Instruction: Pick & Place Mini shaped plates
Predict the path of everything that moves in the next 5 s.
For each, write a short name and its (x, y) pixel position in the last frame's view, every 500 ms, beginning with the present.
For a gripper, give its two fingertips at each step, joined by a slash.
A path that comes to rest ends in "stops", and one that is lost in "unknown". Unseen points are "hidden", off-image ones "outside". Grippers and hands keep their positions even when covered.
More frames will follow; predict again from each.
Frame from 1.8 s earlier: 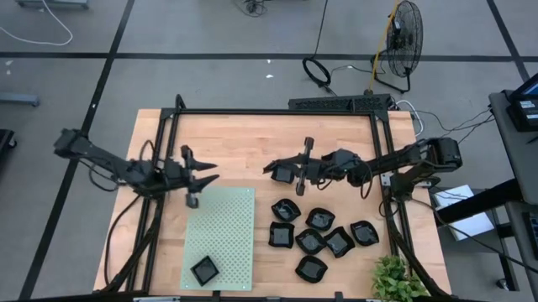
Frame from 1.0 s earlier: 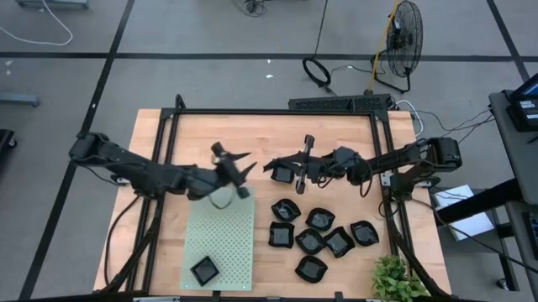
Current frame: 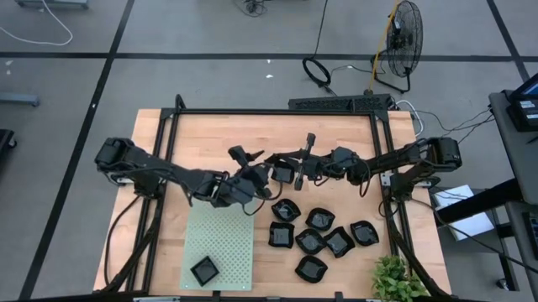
black square mini plate: (274, 159) (273, 159) (264, 159) (235, 199) (211, 247) (203, 268) stops
robot's left gripper: (264, 150)/(271, 161) (269, 155)/(270, 157) (259, 153)/(260, 154) (232, 198)/(232, 199) (215, 243)/(215, 244) (198, 261)/(198, 261) (197, 259)/(197, 259) (195, 257)/(198, 261) (201, 261)/(202, 268) (198, 256)/(201, 263) (196, 263)/(199, 270)

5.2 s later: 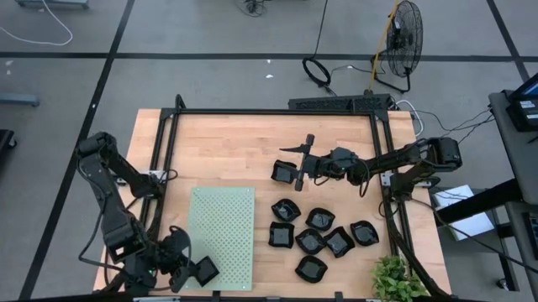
black wavy-edged mini plate: (334, 164) (334, 164) (334, 164) (334, 164) (334, 164) (334, 164) (334, 164) (333, 163) (320, 156) (299, 161) (271, 180)
robot's left gripper: (195, 266)/(199, 273) (195, 268)/(198, 275) (192, 262)/(195, 269) (212, 218)/(213, 228) (208, 184)/(206, 193) (200, 162)/(199, 170) (206, 160)/(206, 169) stops
robot's right gripper: (276, 162)/(279, 150) (276, 162)/(279, 150) (276, 162)/(279, 150) (278, 163)/(280, 151) (293, 162)/(298, 152) (334, 153)/(343, 148) (340, 160)/(348, 157) (339, 160)/(342, 159) (327, 152)/(327, 152) (304, 148)/(304, 148) (273, 174)/(273, 174)

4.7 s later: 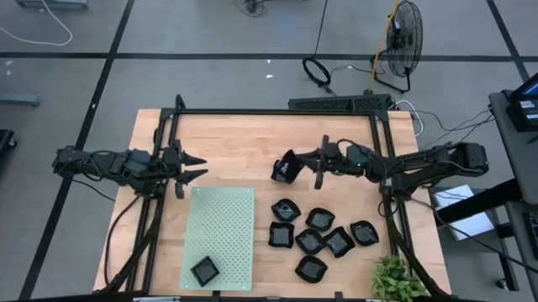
black wavy-edged mini plate: (289, 167) (259, 189) (238, 203) (230, 208) (229, 207) (229, 206) (227, 205) (220, 210) (218, 215) stops
robot's right gripper: (294, 157)/(294, 157) (259, 181)/(259, 181) (233, 194)/(233, 194) (231, 197)/(231, 197) (232, 200)/(231, 197) (241, 214)/(239, 207) (243, 206)/(243, 205) (236, 209)/(236, 209) (256, 181)/(256, 180) (280, 171)/(284, 163) (293, 170)/(299, 164)

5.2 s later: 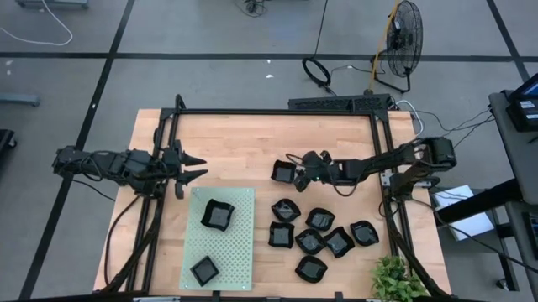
black wavy-edged mini plate: (283, 172) (287, 170) (290, 169) (290, 169) (290, 171) (288, 170) (283, 166) (278, 163) (273, 159) stops
robot's left gripper: (208, 162)/(209, 171) (208, 162)/(209, 171) (208, 162)/(209, 171) (208, 162)/(209, 171) (208, 162)/(209, 171) (208, 162)/(209, 171) (208, 162)/(209, 171) (208, 158)/(209, 166) (233, 166)/(234, 174) (262, 159)/(265, 168) (265, 147)/(269, 155)
robot's right gripper: (294, 170)/(300, 164) (287, 172)/(293, 166) (290, 162)/(296, 155) (298, 171)/(305, 166) (297, 173)/(303, 167) (296, 171)/(300, 167) (294, 165)/(294, 165) (284, 151)/(284, 151) (281, 151)/(281, 151) stops

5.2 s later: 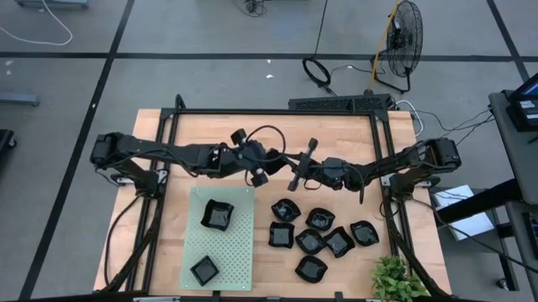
black wavy-edged mini plate: (272, 162) (265, 168) (238, 186) (213, 205) (214, 214) stops
robot's left gripper: (265, 149)/(267, 153) (260, 155)/(260, 155) (237, 172)/(237, 173) (211, 194)/(211, 195) (213, 203)/(213, 204) (216, 201)/(216, 204) (216, 188)/(216, 192) (224, 186)/(224, 190) (237, 206)/(236, 211) (237, 195)/(237, 199) (236, 190)/(236, 194)
robot's right gripper: (279, 154)/(279, 154) (276, 167)/(278, 161) (274, 180)/(277, 166) (274, 178)/(277, 166) (274, 178)/(277, 166) (274, 178)/(277, 166) (273, 183)/(276, 171) (291, 215)/(290, 204) (301, 218)/(299, 207) (332, 213)/(336, 203) (338, 233)/(343, 225)

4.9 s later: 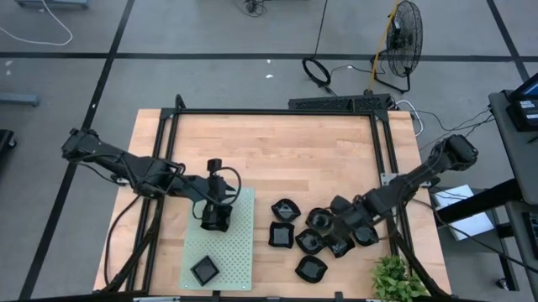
black wavy-edged mini plate: (339, 242) (339, 242) (340, 242) (338, 237) (319, 208) (300, 178) (284, 155) (277, 156) (270, 158) (243, 181) (214, 208)
robot's left gripper: (236, 190)/(236, 194) (236, 190)/(236, 194) (234, 190)/(234, 194) (234, 190)/(234, 194) (235, 190)/(234, 194) (253, 188)/(253, 193) (261, 149)/(269, 163) (262, 147)/(268, 157) (265, 149)/(265, 150) (242, 159)/(242, 159) (213, 200)/(213, 201)
robot's right gripper: (337, 230)/(343, 222) (340, 234)/(344, 228) (344, 231)/(348, 227) (345, 229)/(345, 229) (336, 219)/(336, 219) (310, 175)/(310, 175) (291, 146)/(291, 146) (285, 146)/(285, 146) (279, 167)/(283, 160) (289, 172)/(298, 161) (291, 170)/(299, 159)

